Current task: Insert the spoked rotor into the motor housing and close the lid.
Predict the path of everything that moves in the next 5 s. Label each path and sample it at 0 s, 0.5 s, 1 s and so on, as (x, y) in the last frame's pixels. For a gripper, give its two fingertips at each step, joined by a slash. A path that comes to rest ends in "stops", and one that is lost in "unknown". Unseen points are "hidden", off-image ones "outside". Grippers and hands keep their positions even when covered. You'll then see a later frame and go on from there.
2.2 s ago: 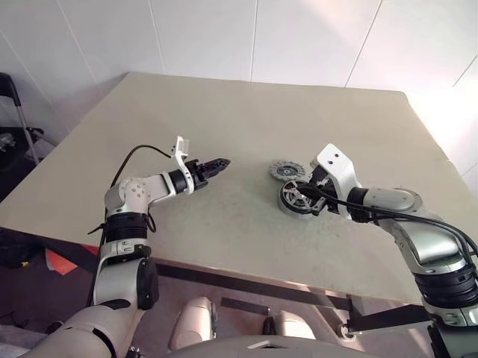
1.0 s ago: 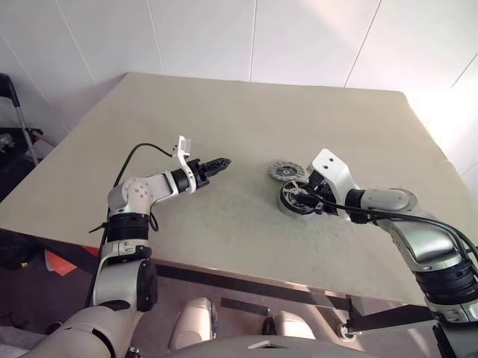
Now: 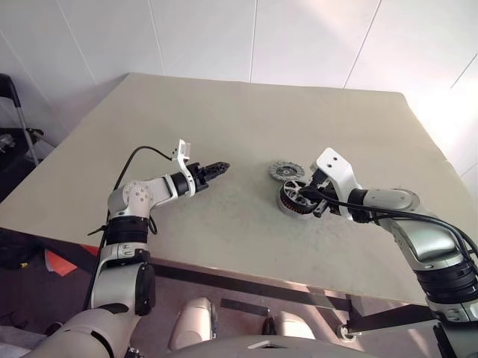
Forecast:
right gripper: (298, 192)/(302, 188) (298, 192)/(302, 188) (295, 197)/(300, 189) (295, 195)/(300, 188) (296, 193)/(300, 187) (299, 190)/(303, 185) (301, 192)/(305, 186) (302, 193)/(306, 187) (298, 194)/(302, 190) (294, 193)/(298, 190) (290, 199)/(293, 195)

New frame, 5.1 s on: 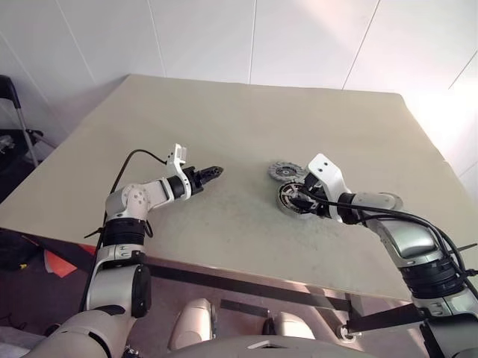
spoked rotor: (297, 198) (300, 198) (297, 197) (297, 197) (301, 193) (291, 190) (279, 187) (270, 186) (263, 186) stops
round motor housing: (298, 201) (298, 201) (296, 200) (296, 200) (300, 196) (291, 193) (279, 190) (270, 189) (263, 188) stops
round grey lid: (287, 172) (287, 172) (285, 171) (285, 171) (301, 169) (285, 183) (276, 178) (270, 176) (265, 175) stops
left gripper: (223, 169)/(221, 167) (220, 169)/(217, 166) (232, 175)/(223, 170) (233, 176)/(225, 171) (232, 176)/(223, 171) (231, 177)/(223, 173) (229, 179)/(221, 174) stops
right gripper: (289, 200)/(292, 196) (329, 198)/(331, 194) (324, 211)/(326, 204) (311, 217)/(313, 201) (311, 205)/(310, 180) (277, 198)/(294, 178) (262, 190)/(277, 174) (254, 188)/(269, 172) (246, 188)/(258, 171) (248, 182)/(263, 167) (249, 176)/(268, 164)

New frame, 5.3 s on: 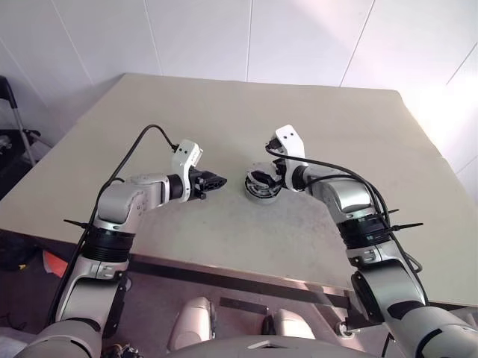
round grey lid: (264, 175) (264, 176) (265, 176) (267, 180) (269, 184) stops
left gripper: (227, 181)/(219, 177) (227, 181)/(218, 177) (224, 181)/(215, 177) (222, 181)/(213, 177) (221, 181)/(213, 177) (221, 181)/(213, 177) (221, 181)/(213, 177) (222, 182)/(214, 178) (223, 182)/(215, 178) (232, 181)/(224, 178) (253, 171)/(248, 168)
right gripper: (250, 173)/(271, 162) (249, 174)/(271, 162) (252, 176)/(271, 165) (256, 180)/(273, 168) (257, 187)/(273, 171) (255, 192)/(271, 176) stops

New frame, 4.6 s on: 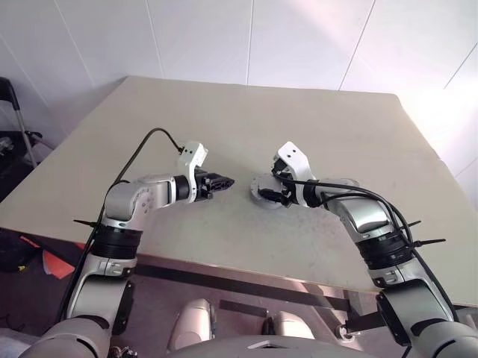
round motor housing: (268, 192) (268, 192) (270, 194) (273, 195) (274, 195) (273, 195) (268, 193) (262, 190) (262, 185) (258, 163) (244, 133)
round grey lid: (269, 188) (268, 188) (270, 189) (273, 189) (274, 190) (274, 190) (268, 188) (262, 185) (262, 180) (257, 159) (244, 128)
left gripper: (235, 181)/(226, 177) (258, 169)/(253, 166) (261, 175)/(257, 172) (264, 180)/(260, 177) (265, 181)/(261, 178) (265, 181)/(261, 177) (262, 176)/(258, 174) (259, 172)/(255, 170) (250, 167)/(247, 166) (221, 151)/(218, 157) (226, 140)/(221, 156)
right gripper: (258, 192)/(274, 175) (257, 192)/(273, 175) (259, 191)/(277, 174) (265, 177)/(285, 161) (280, 186)/(290, 180) (286, 192)/(291, 197) (274, 187)/(279, 196) (262, 182)/(268, 194) (260, 174)/(267, 189) (259, 151)/(264, 166) (247, 120)/(252, 136)

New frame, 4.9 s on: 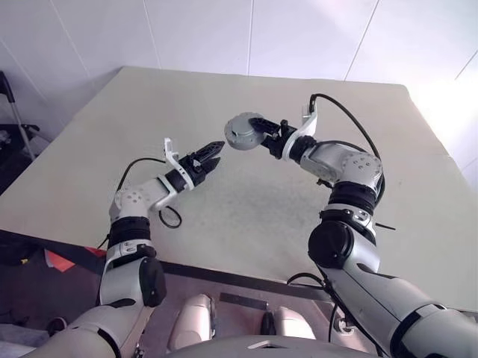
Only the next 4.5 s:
round motor housing: (245, 133) (242, 133) (238, 133) (233, 137) (210, 151) (176, 162) stops
round grey lid: (244, 128) (241, 128) (238, 128) (233, 133) (209, 148) (175, 159) stops
left gripper: (225, 142)/(220, 157) (229, 134)/(224, 151) (233, 126)/(228, 145) (233, 126)/(228, 145) (210, 141)/(206, 156) (157, 149)/(155, 161) (147, 138)/(139, 141) (209, 146)/(191, 133) (221, 163)/(204, 150) (227, 169)/(211, 157)
right gripper: (248, 120)/(252, 136) (244, 120)/(249, 136) (240, 119)/(246, 136) (245, 119)/(249, 131) (253, 120)/(256, 127) (251, 125)/(254, 132) (258, 135)/(269, 134) (276, 151)/(297, 136) (278, 162)/(297, 145) (277, 166)/(296, 149)

